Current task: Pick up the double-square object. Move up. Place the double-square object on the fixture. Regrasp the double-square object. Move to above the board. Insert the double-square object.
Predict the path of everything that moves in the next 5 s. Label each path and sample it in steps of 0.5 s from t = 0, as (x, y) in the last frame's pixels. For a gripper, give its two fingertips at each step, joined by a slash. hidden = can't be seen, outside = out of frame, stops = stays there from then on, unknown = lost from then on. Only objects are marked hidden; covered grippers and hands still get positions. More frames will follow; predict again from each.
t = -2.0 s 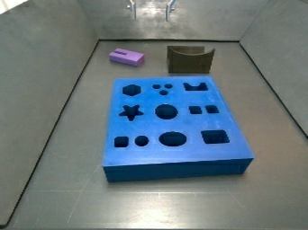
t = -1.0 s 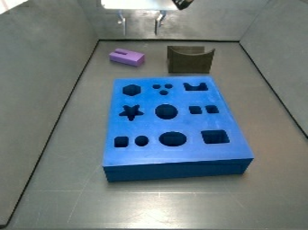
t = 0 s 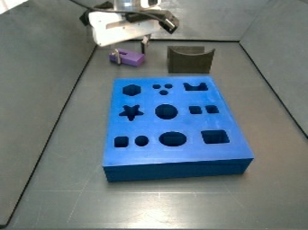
purple double-square peg: (127, 57) (129, 57) (129, 57) (128, 58) (128, 46) (127, 35) (126, 20) (130, 9) (136, 0) (149, 0) (162, 0)
gripper: (143, 55)/(121, 63) (137, 60)/(127, 63) (137, 60)/(128, 64) (136, 60)/(127, 64) (136, 50)/(126, 54) (136, 38)/(125, 41) (136, 24)/(125, 27) (134, 4)/(122, 7) outside/(130, 1) outside outside

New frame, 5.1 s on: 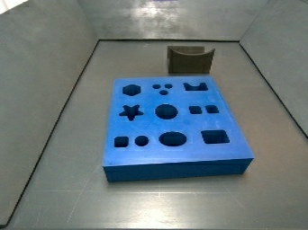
purple double-square peg: (165, 0) (175, 2) (185, 3) (194, 5) (192, 20) (191, 43) (191, 53) stops
gripper: outside (184, 5)/(169, 6) (194, 6)/(179, 7) (204, 6)/(189, 7) (201, 25)/(187, 25) (199, 47)/(186, 47) (199, 55)/(186, 55) (209, 46)/(180, 46) (214, 23)/(182, 23) (221, 2)/(185, 0) (222, 2)/outside

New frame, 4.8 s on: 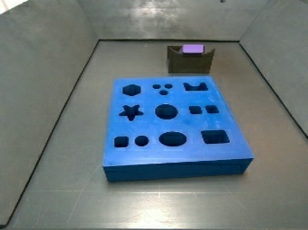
purple double-square peg: (192, 53) (192, 53) (192, 53) (192, 53) (192, 53) (192, 53) (192, 53) (191, 53) (189, 54) (198, 39) (210, 19)
gripper: (222, 2)/outside (220, 3)/outside (218, 2)/outside outside outside outside (208, 17)/(177, 16) (204, 36)/(175, 36) (203, 50)/(175, 51) (202, 43)/(189, 43) (217, 19)/(203, 19)

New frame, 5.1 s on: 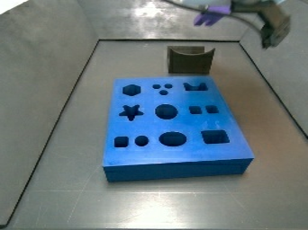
purple double-square peg: (213, 14) (218, 2) hidden hidden hidden hidden (165, 5) (187, 22) (203, 47) (207, 73) (206, 83)
gripper: (220, 13)/(206, 13) outside outside outside outside outside outside (203, 4)/(176, 5) (216, 41)/(192, 43) (217, 70)/(196, 74) (215, 76)/(195, 80)

